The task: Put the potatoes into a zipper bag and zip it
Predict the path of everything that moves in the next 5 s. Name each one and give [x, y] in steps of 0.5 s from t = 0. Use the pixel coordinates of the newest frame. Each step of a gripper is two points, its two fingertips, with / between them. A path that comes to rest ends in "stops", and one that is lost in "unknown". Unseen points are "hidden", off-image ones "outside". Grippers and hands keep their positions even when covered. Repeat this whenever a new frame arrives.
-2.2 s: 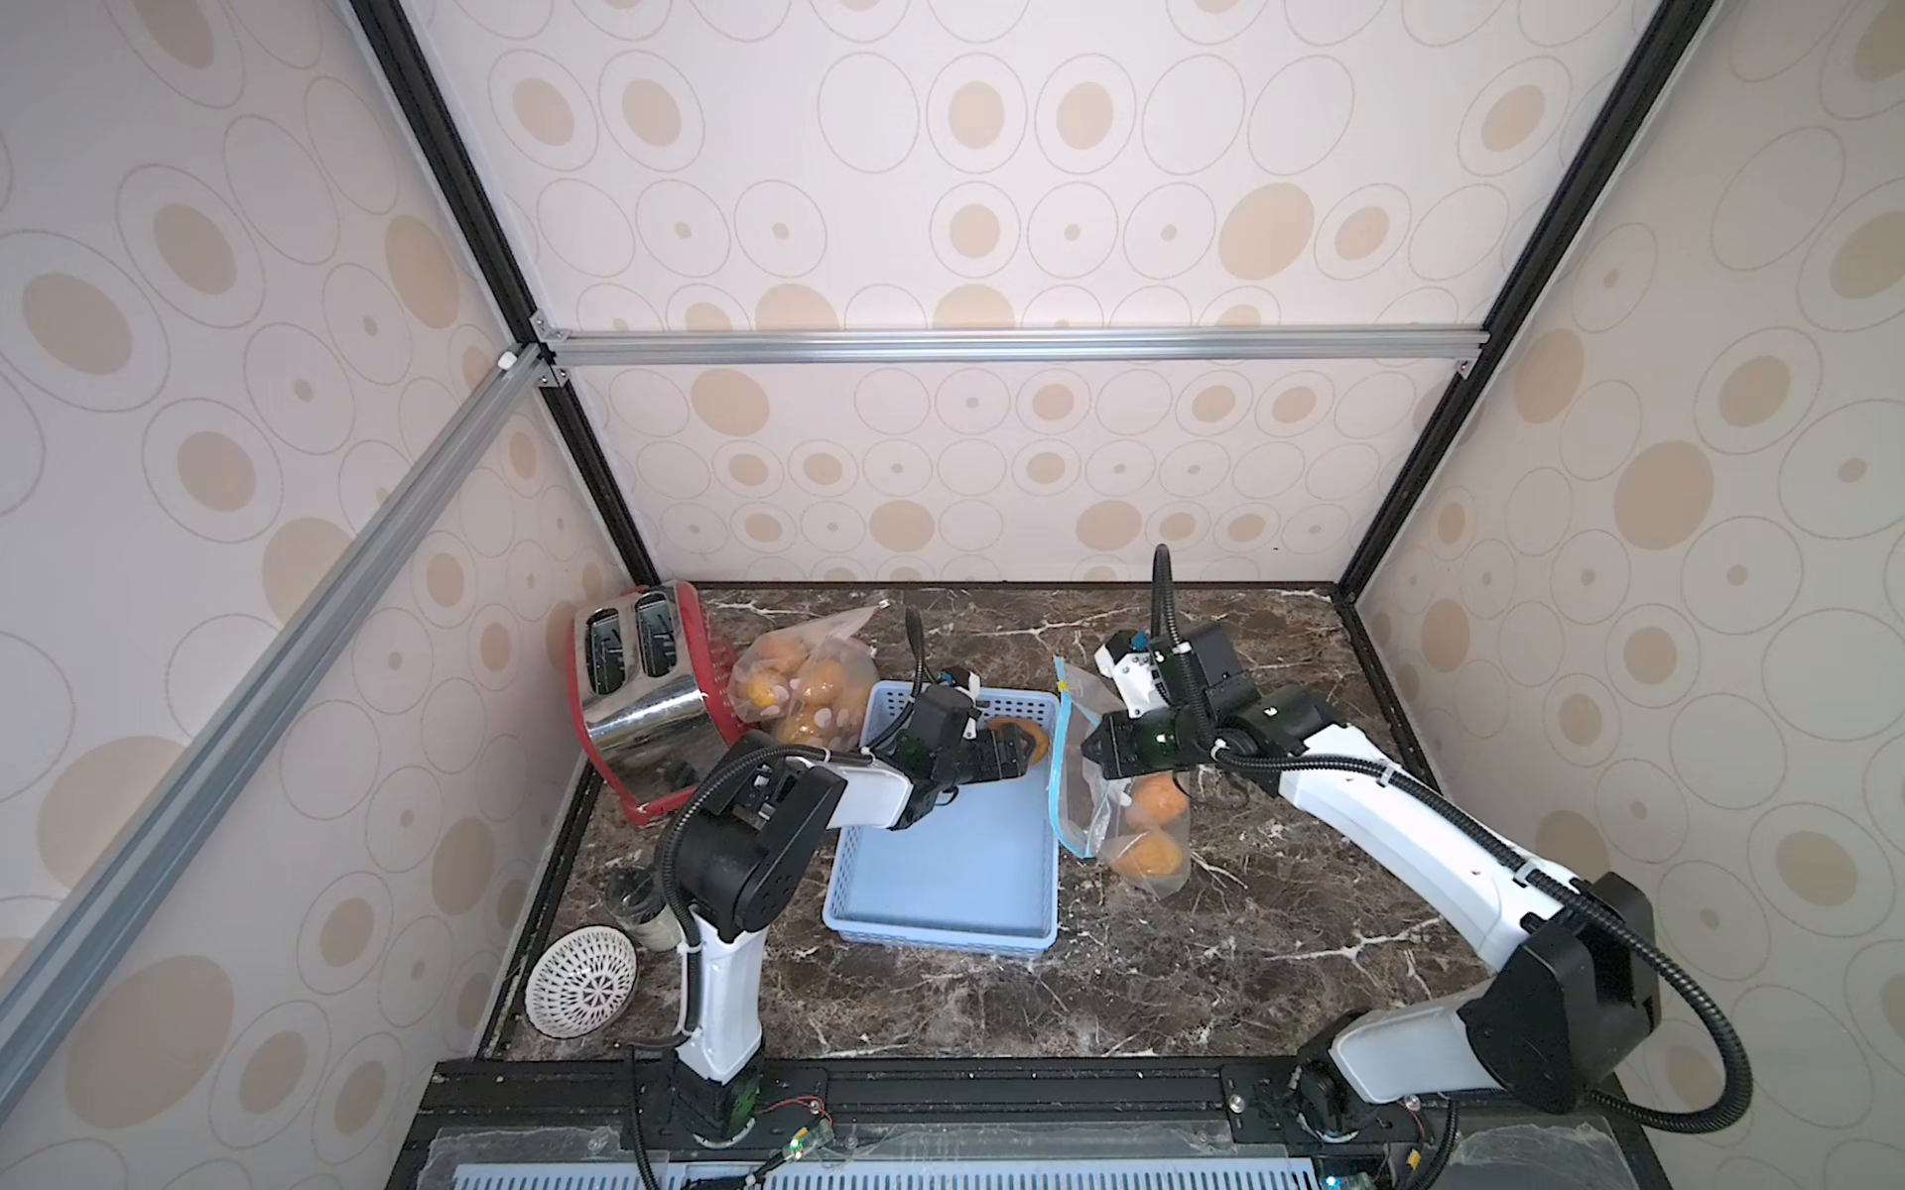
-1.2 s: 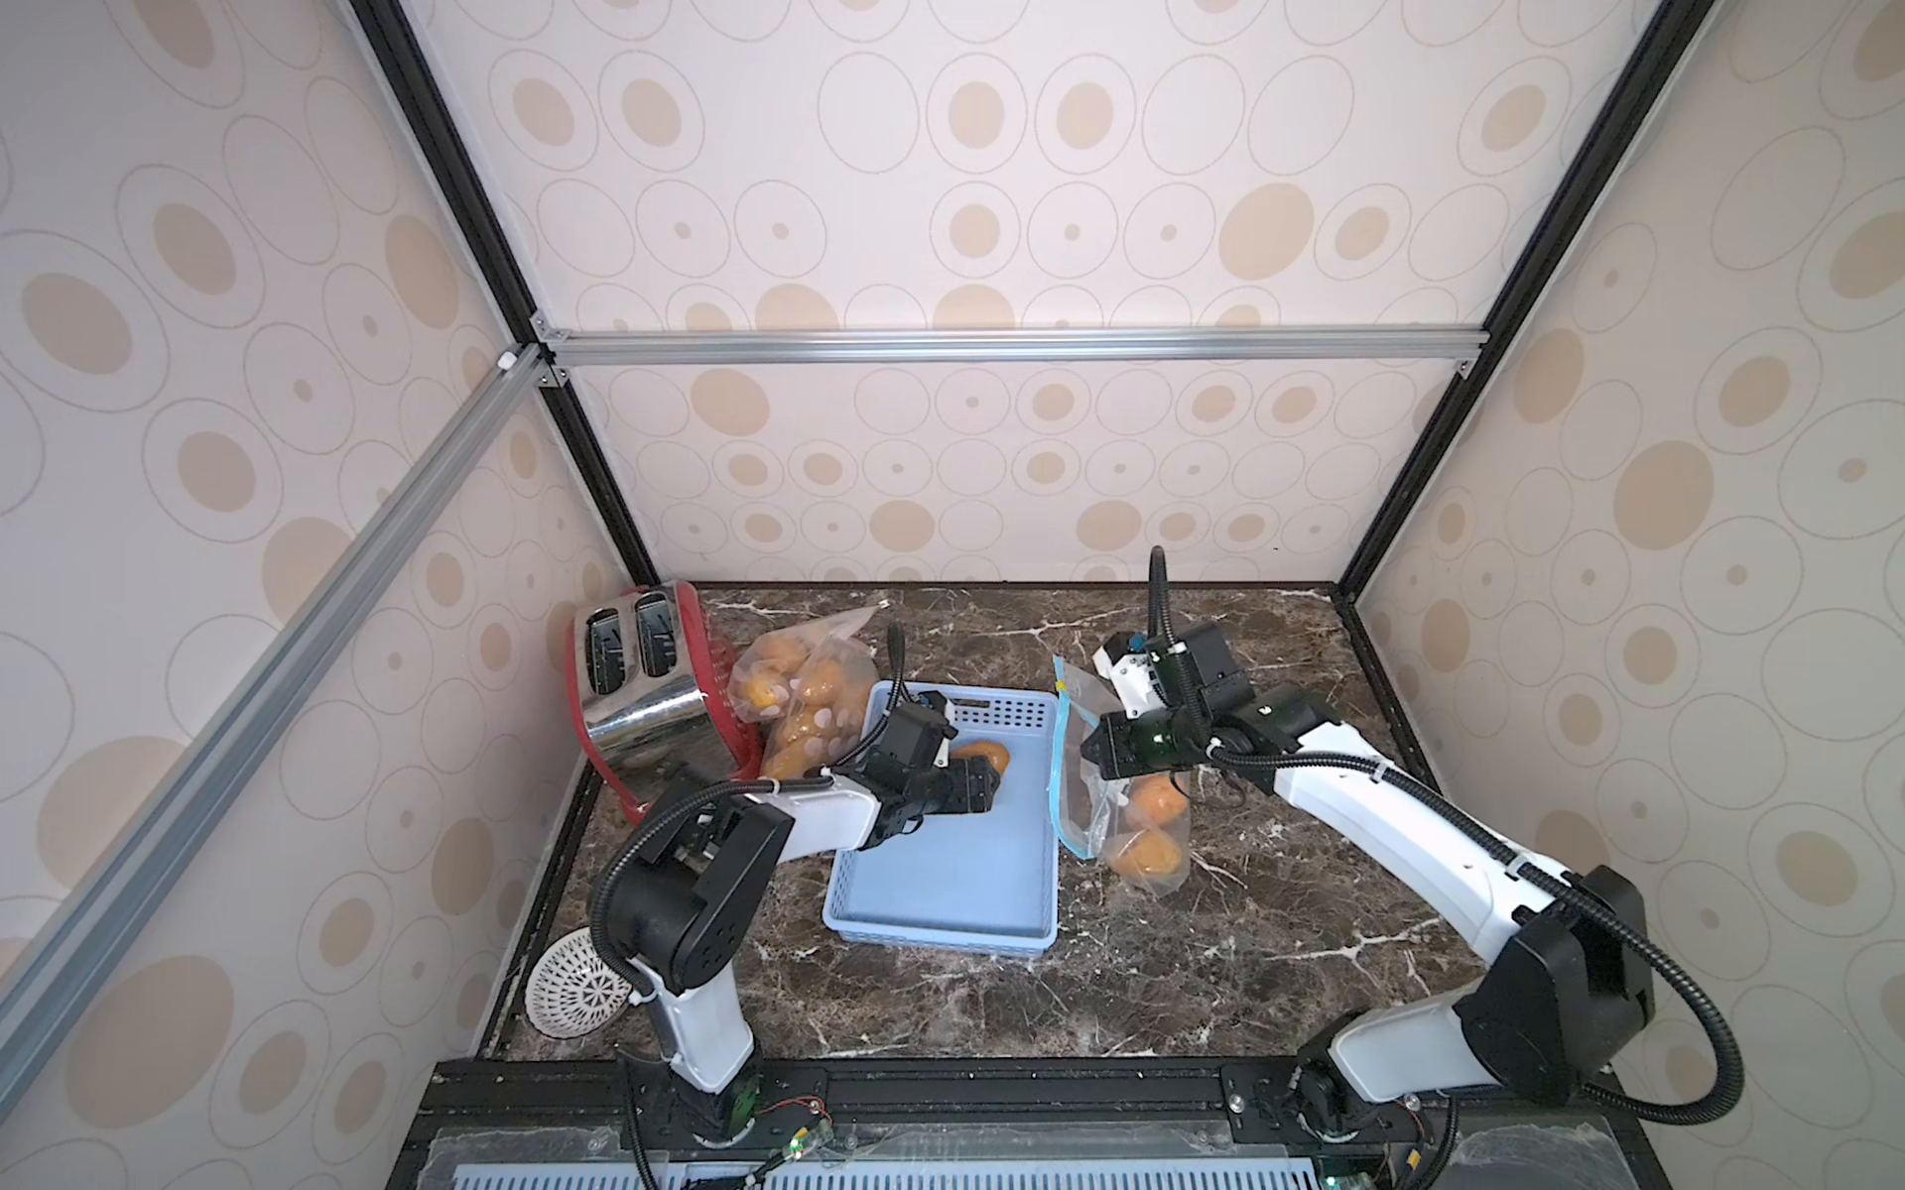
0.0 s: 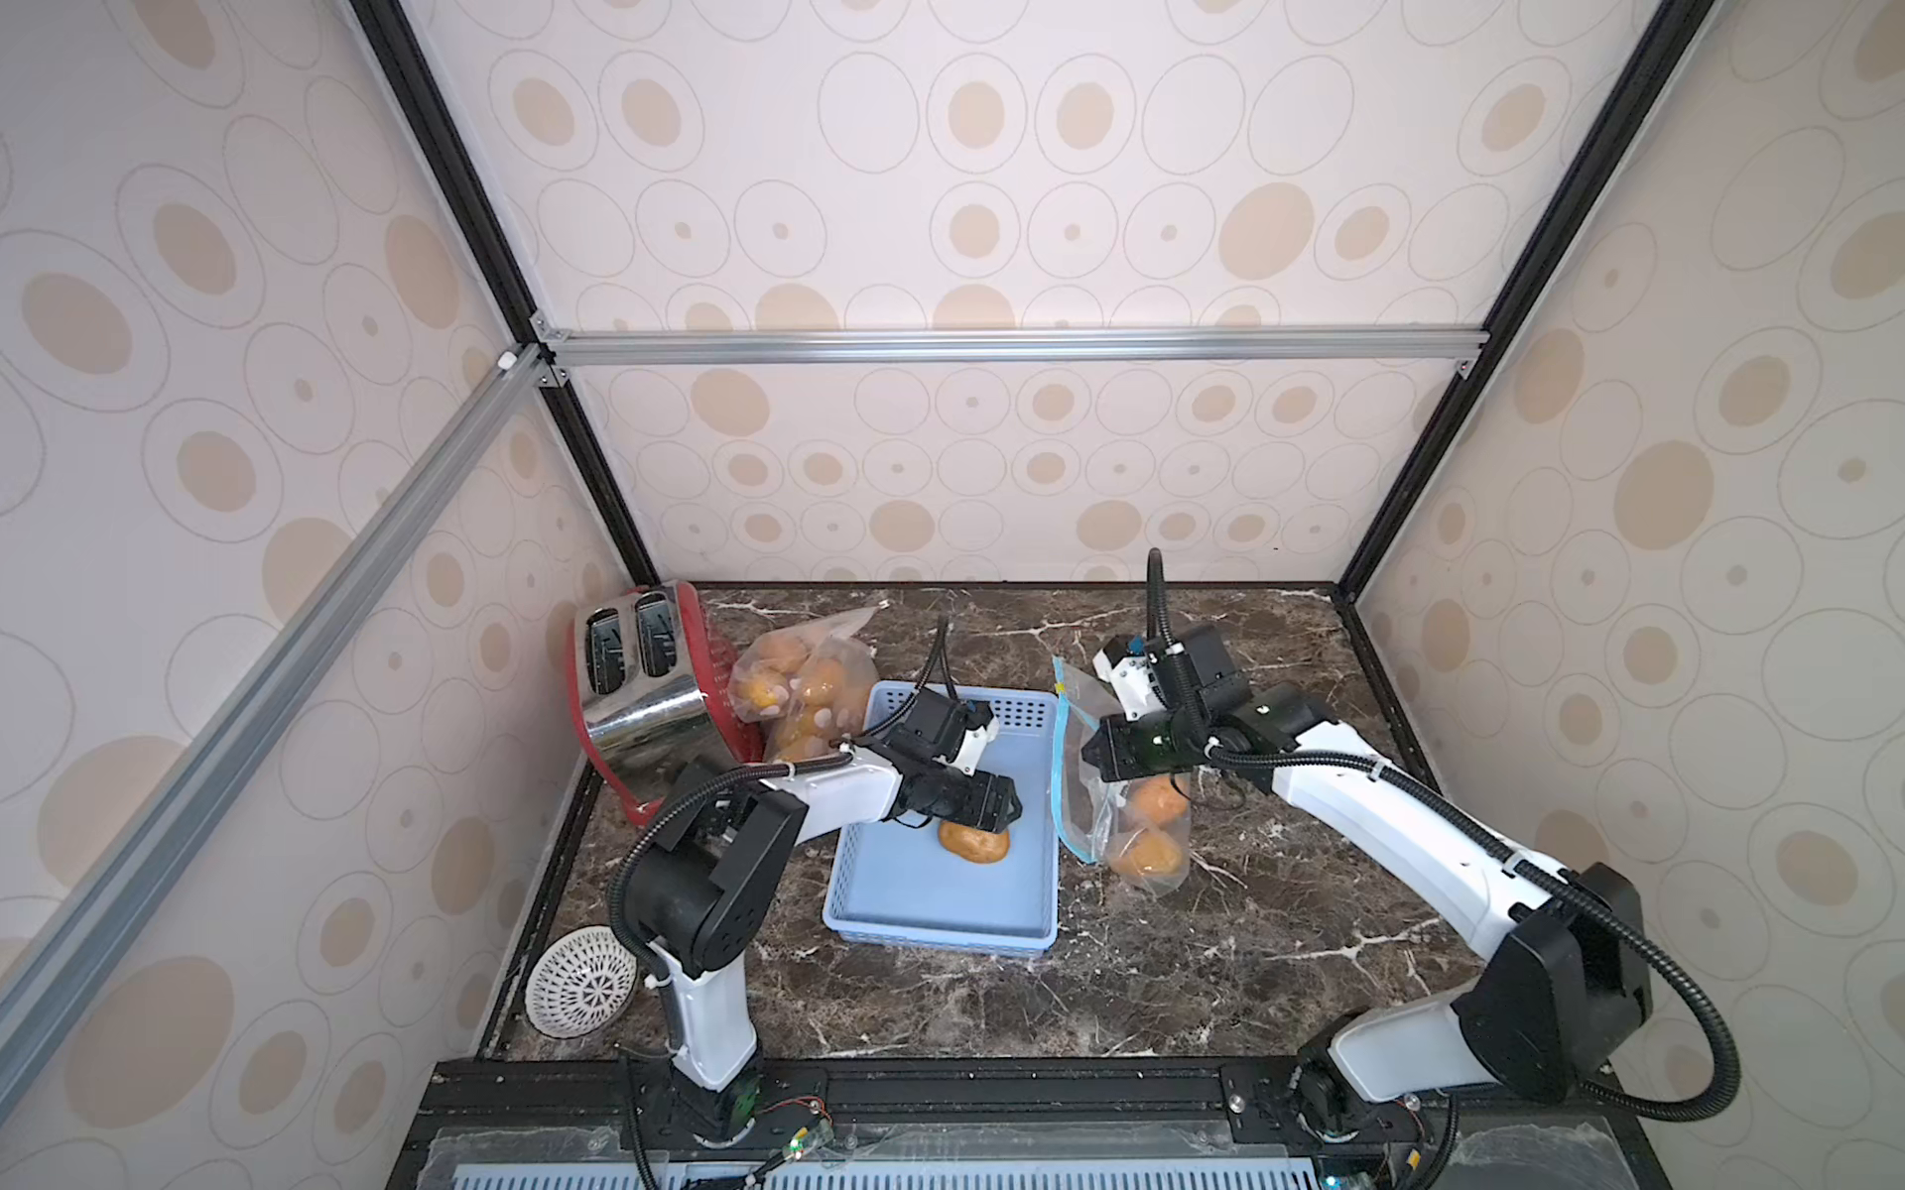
orange-brown potato: [973, 836] [964, 836] [964, 843] [967, 811] [1019, 762] [1060, 754] [1060, 768] [1050, 779] [1041, 789] [1058, 786] [1070, 782]
robot's left gripper: [971, 800]/[1019, 812] [963, 800]/[1015, 814] [950, 825]/[1000, 840] [951, 826]/[989, 838] [999, 748]/[1035, 761] [1056, 764]/[1089, 773] [1060, 758]/[1095, 763] [1052, 760]/[1104, 765] [1028, 737]/[1086, 747] [1026, 735]/[1075, 745] [1051, 736]/[1081, 744]

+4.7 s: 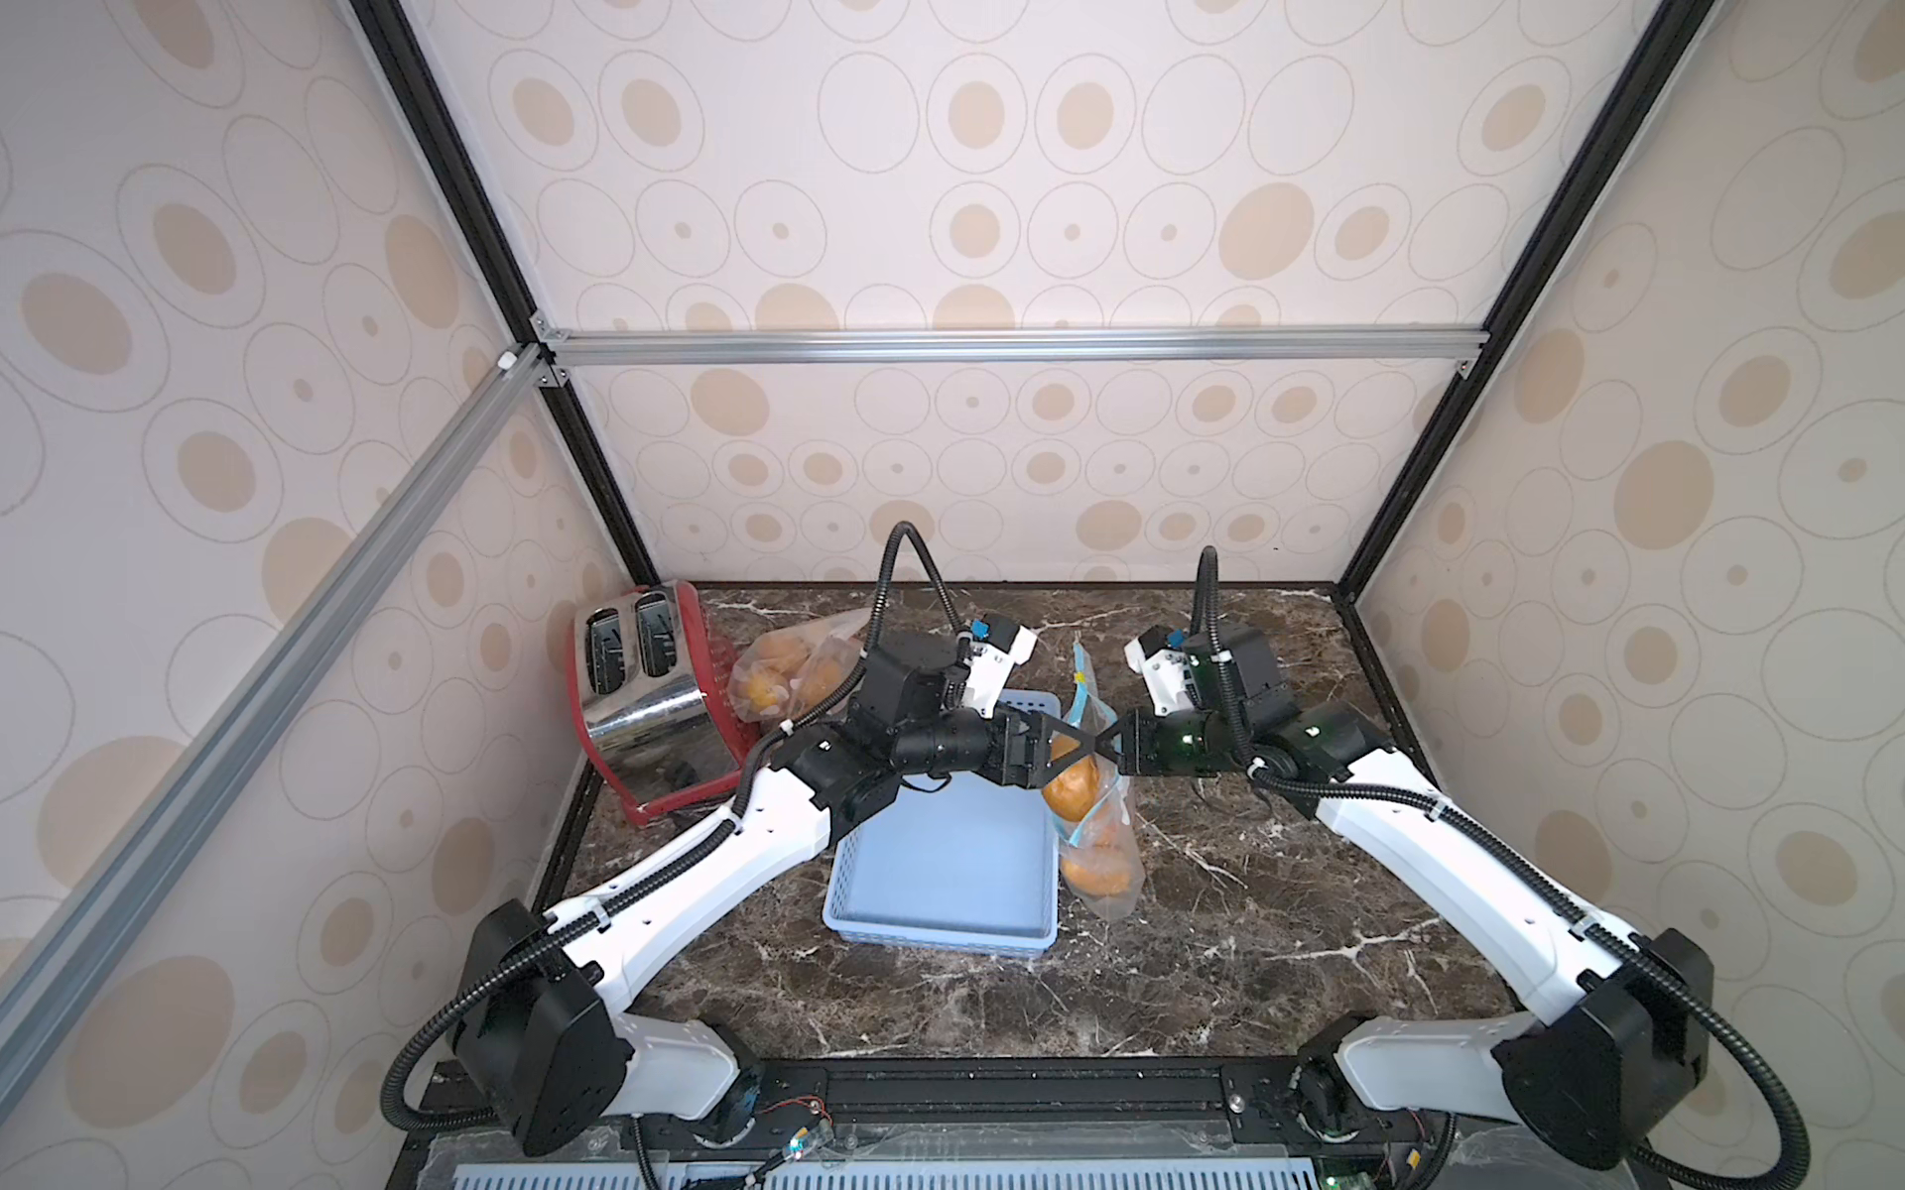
orange-brown potato: [1072, 782] [1069, 782] [1080, 790] [1095, 784] [1115, 744] [972, 778] [951, 841] [964, 851] stops
clear zipper bag with potatoes: [1098, 797] [1098, 797] [1096, 800] [1103, 791] [1126, 762] [988, 779] [957, 831] [958, 854] [964, 869] stops
robot's left gripper: [1043, 728]/[1088, 742] [1042, 751]/[1061, 756] [1058, 763]/[1068, 767] [1060, 774]/[1086, 782] [976, 635]/[1029, 673] [802, 651]/[890, 682] [865, 749]/[914, 821] [891, 690]/[924, 782] [924, 771]/[933, 830] [921, 791]/[927, 820] [913, 814]/[914, 817]
robot's right gripper: [1096, 744]/[1098, 745] [1094, 746]/[1096, 746] [1090, 748]/[1092, 748] [1099, 746]/[1101, 746] [1144, 733]/[1146, 732] [992, 717]/[993, 714] [1003, 821]/[1004, 819] stops

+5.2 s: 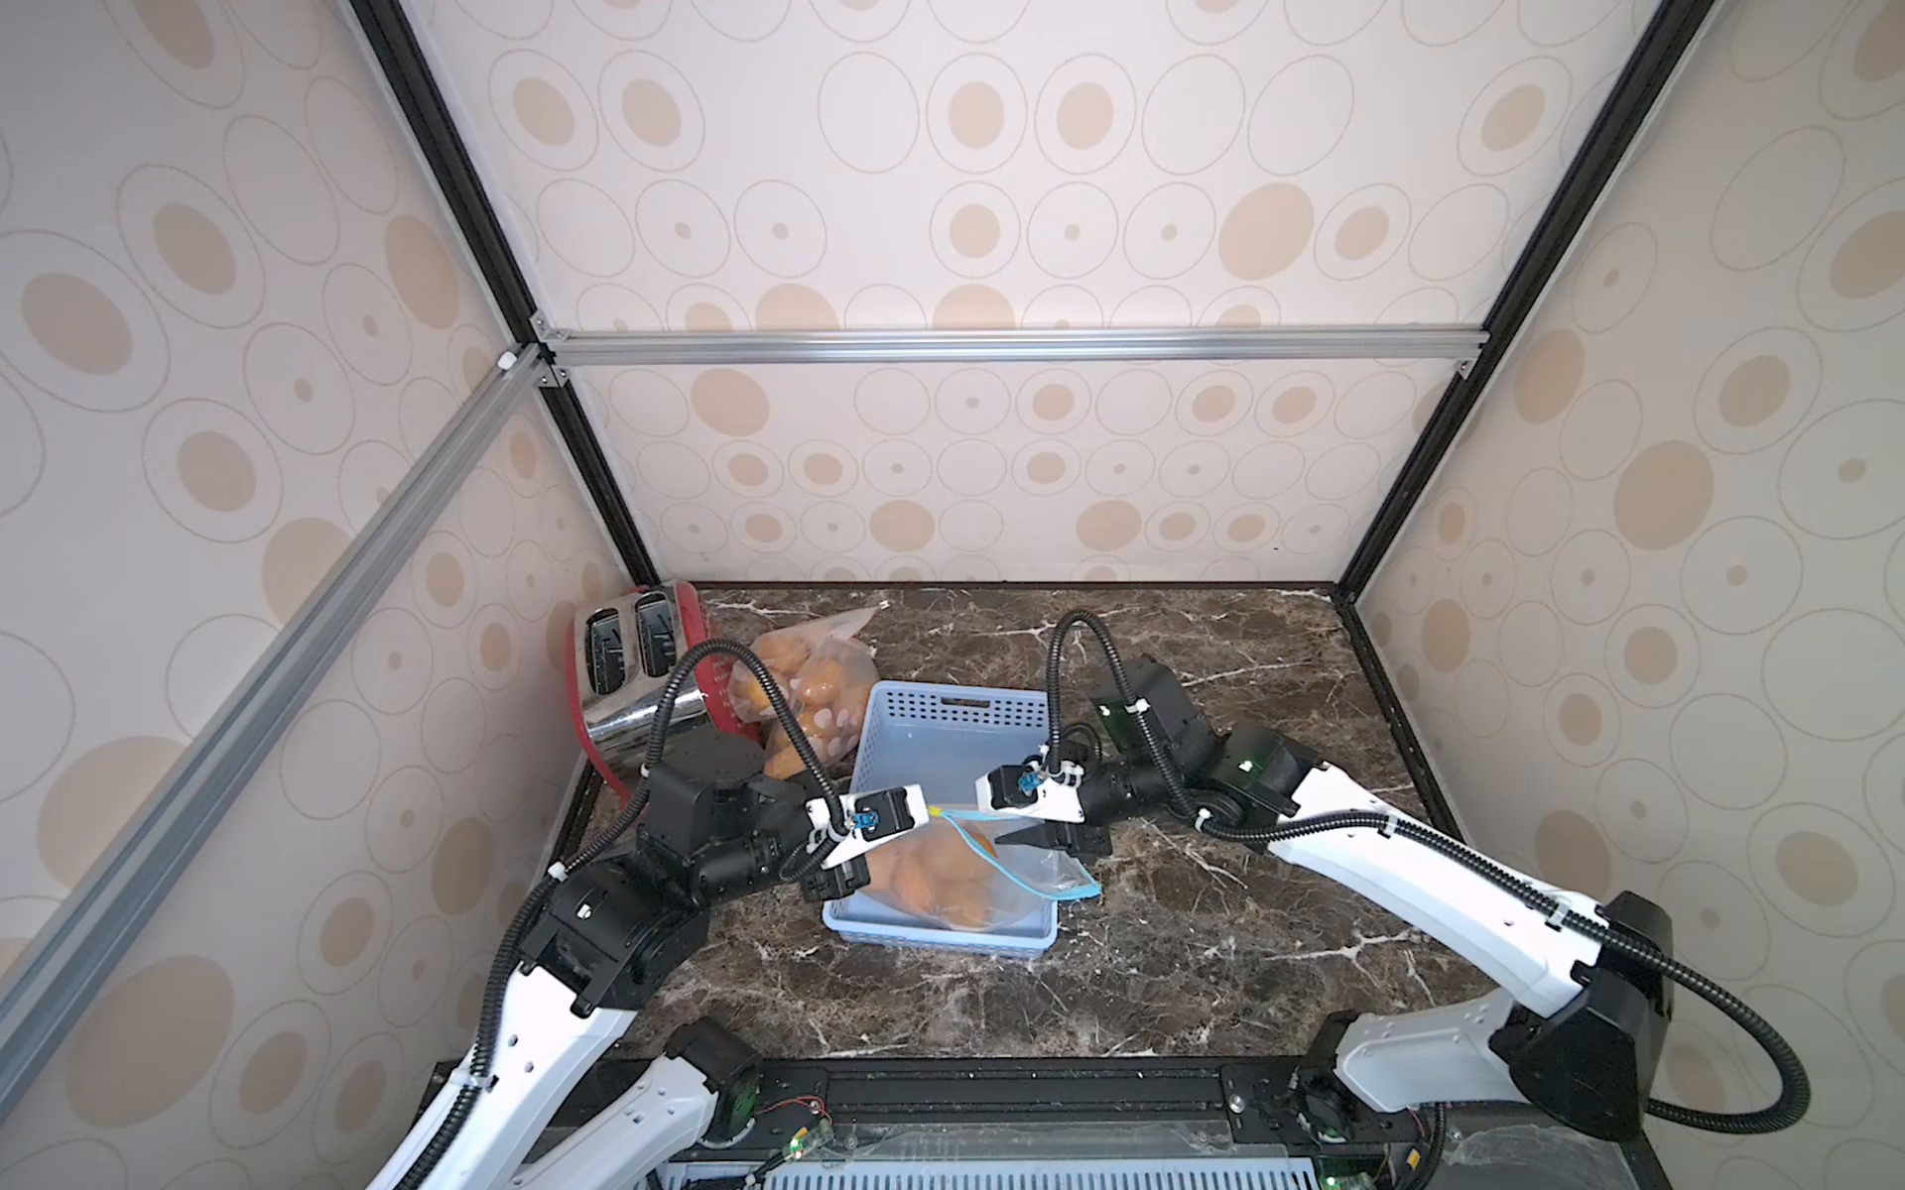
orange-brown potato: [961, 857] [967, 857] [961, 848] [956, 854] [975, 839] [996, 845] [1005, 850] [1004, 851] [941, 765] [902, 544] [857, 556]
clear zipper bag with potatoes: [970, 866] [964, 854] [961, 848] [958, 848] [976, 840] [991, 841] [997, 844] [997, 843] [947, 744] [894, 525] [857, 548]
robot's left gripper: [911, 809]/[912, 811] [916, 783]/[917, 785] [913, 776]/[914, 779] [910, 774]/[911, 777] [914, 750]/[915, 752] [917, 742]/[918, 743] [909, 739]/[910, 742] [902, 736]/[903, 738] [905, 663]/[906, 664] [790, 412]/[792, 412] [816, 602]/[818, 603]
robot's right gripper: [1000, 838]/[995, 800] [956, 803]/[957, 750] [928, 789]/[929, 764] [925, 780]/[926, 773] [947, 767]/[947, 760] [1002, 785]/[1003, 778] [1060, 821]/[1061, 814] [1113, 843]/[1115, 836] [1115, 856]/[1136, 797] [1103, 834]/[1131, 778] [1086, 841]/[1113, 786]

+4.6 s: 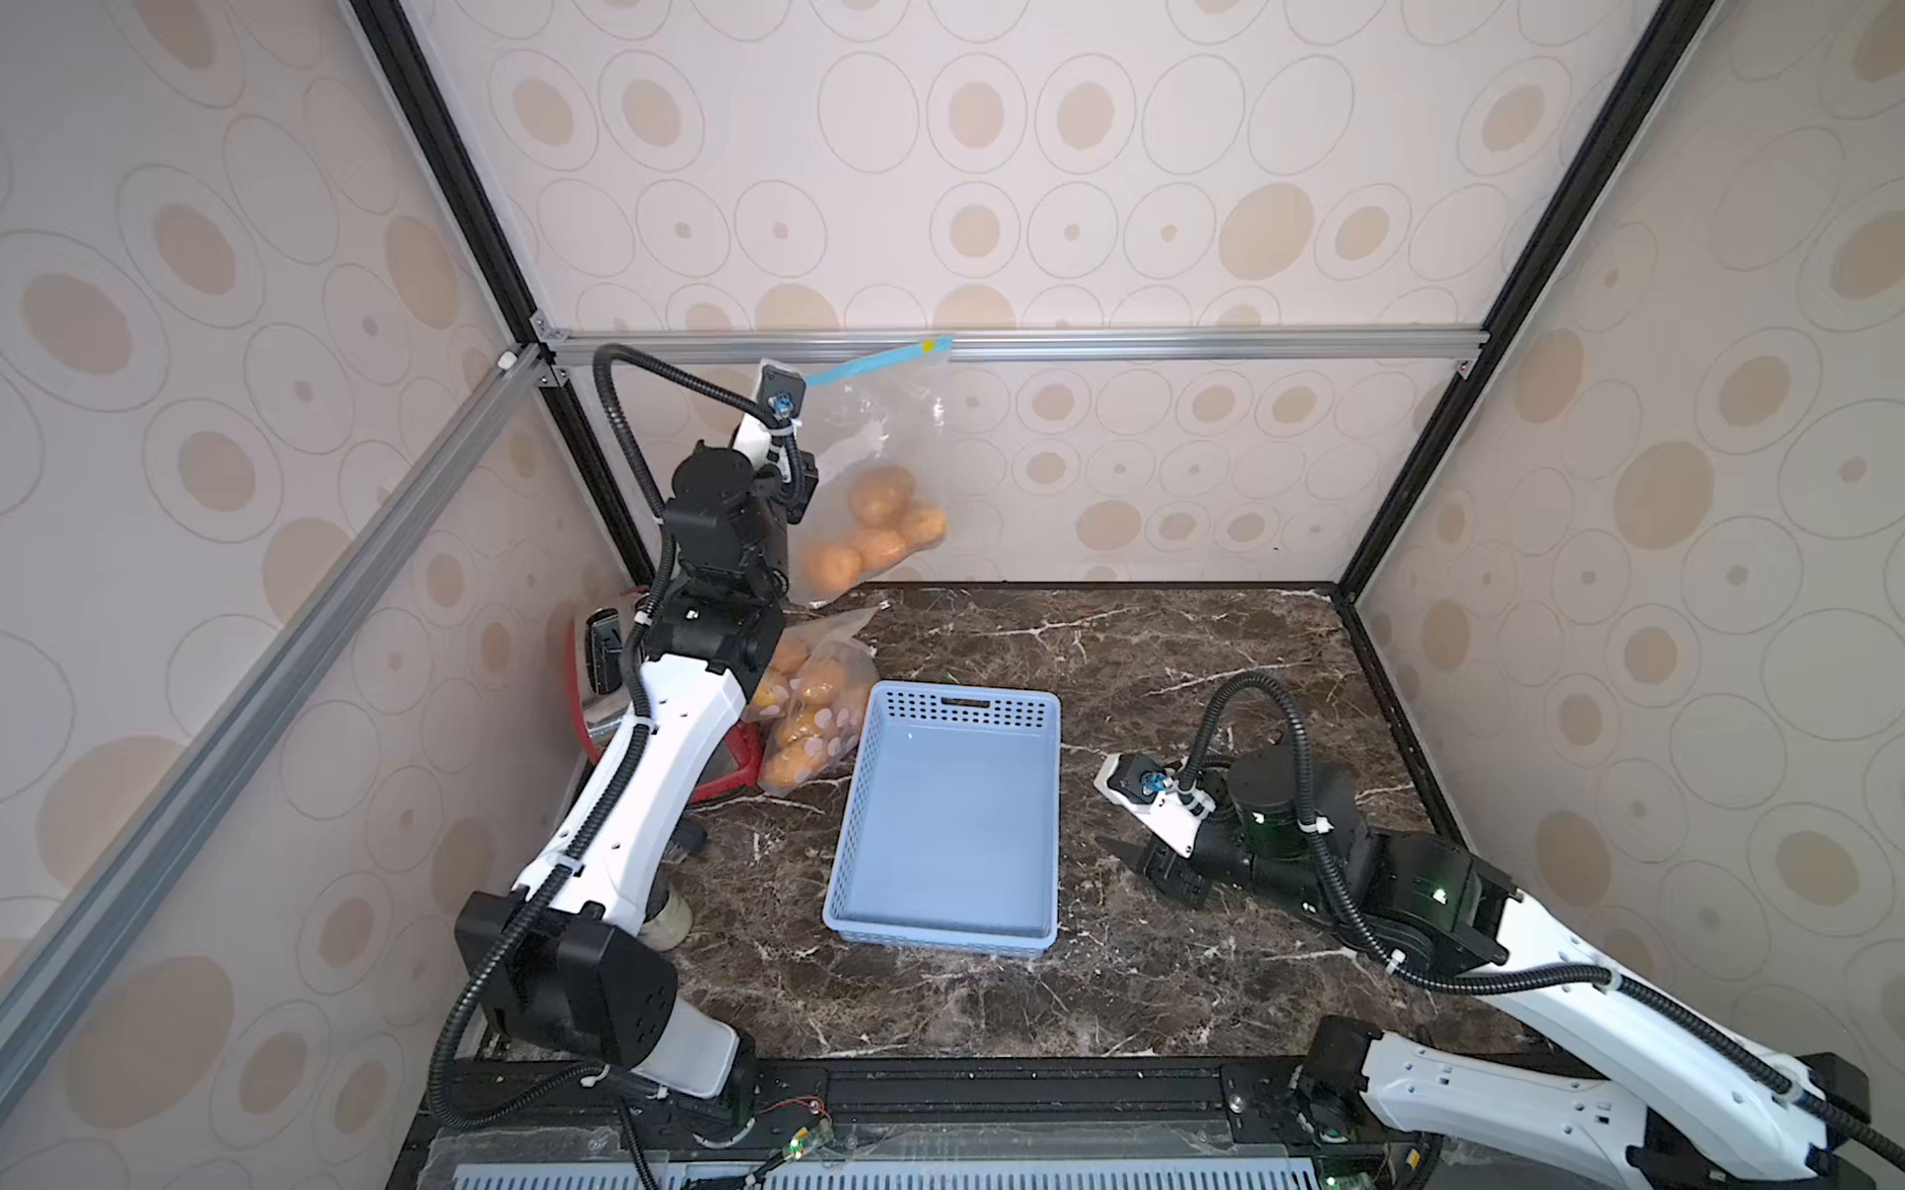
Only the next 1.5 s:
orange-brown potato: [881, 497] [848, 577] [836, 606] [836, 607]
clear zipper bag with potatoes: [872, 476] [852, 574] [849, 607] [851, 607]
robot's left gripper: [757, 410]/[759, 410] [820, 645]/[830, 649] [747, 741]/[828, 744] [703, 789]/[786, 778]
robot's right gripper: [1100, 837]/[1129, 782] [1082, 842]/[1109, 788] [1087, 807]/[1139, 769] [1214, 768]/[1281, 767]

